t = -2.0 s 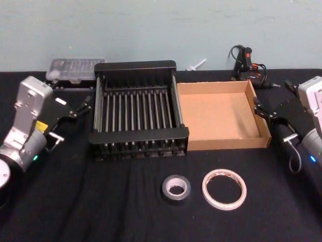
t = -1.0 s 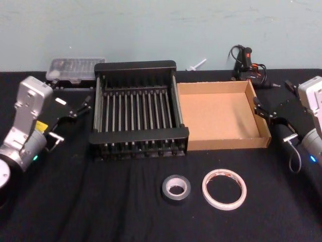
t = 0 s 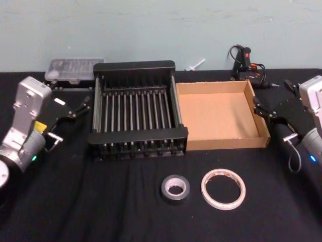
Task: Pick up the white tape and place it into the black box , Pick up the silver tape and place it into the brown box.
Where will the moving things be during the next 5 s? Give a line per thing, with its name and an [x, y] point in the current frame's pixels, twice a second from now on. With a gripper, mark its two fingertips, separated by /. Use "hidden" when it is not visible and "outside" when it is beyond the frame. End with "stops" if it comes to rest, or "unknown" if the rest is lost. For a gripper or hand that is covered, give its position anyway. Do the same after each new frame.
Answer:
robot's right gripper: [256, 97]/[285, 83] [251, 104]/[280, 90] [243, 126]/[271, 112] [237, 154]/[262, 139] [231, 173]/[255, 158] [226, 183]/[249, 166] [225, 186]/[247, 169] [224, 187]/[246, 170] [224, 187]/[247, 170] [228, 184]/[242, 173] [235, 180]/[238, 177]

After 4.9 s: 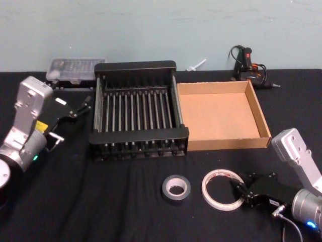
white tape roll: [224, 190] [228, 192] [234, 170] [241, 142] [237, 110] [208, 79] [173, 76] [150, 79] [147, 86] [149, 99] [151, 107]
robot's right gripper: [234, 181]/[239, 177] [236, 178]/[238, 176] [241, 161]/[244, 159] [251, 127]/[254, 125] [249, 95]/[252, 93] [219, 64]/[222, 62] [178, 54]/[181, 52] [158, 65]/[161, 62] [157, 72]/[159, 69] [156, 73]/[159, 70] [150, 77]/[163, 64]

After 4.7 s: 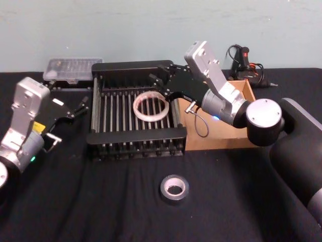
robot's right gripper: [154, 74]/[160, 67] [148, 79]/[165, 62] [147, 81]/[167, 60] [152, 78]/[173, 57] [175, 83]/[198, 63] [197, 103]/[221, 84] [199, 140]/[221, 120] [186, 169]/[205, 147] [176, 184]/[194, 161] [174, 185]/[191, 162] [172, 183]/[190, 161]

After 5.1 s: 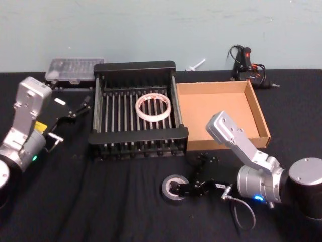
silver tape roll: [176, 190] [176, 190] [176, 188] [177, 185] [182, 178] [192, 160] [212, 130] [221, 100] [222, 94] [219, 100] [217, 107]
robot's right gripper: [172, 183]/[189, 161] [171, 183]/[189, 161] [174, 179]/[185, 165] [180, 174]/[183, 170] [180, 168]/[183, 165] [194, 150]/[197, 146] [218, 119]/[222, 115] [232, 89]/[237, 87] [225, 86]/[229, 85] [222, 94]/[226, 92] [219, 94]/[228, 90]

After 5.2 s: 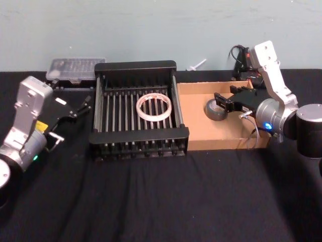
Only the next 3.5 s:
robot's right gripper: [216, 95]/[230, 89] [212, 97]/[235, 88] [212, 95]/[236, 85] [225, 83]/[252, 73] [232, 90]/[261, 80] stops

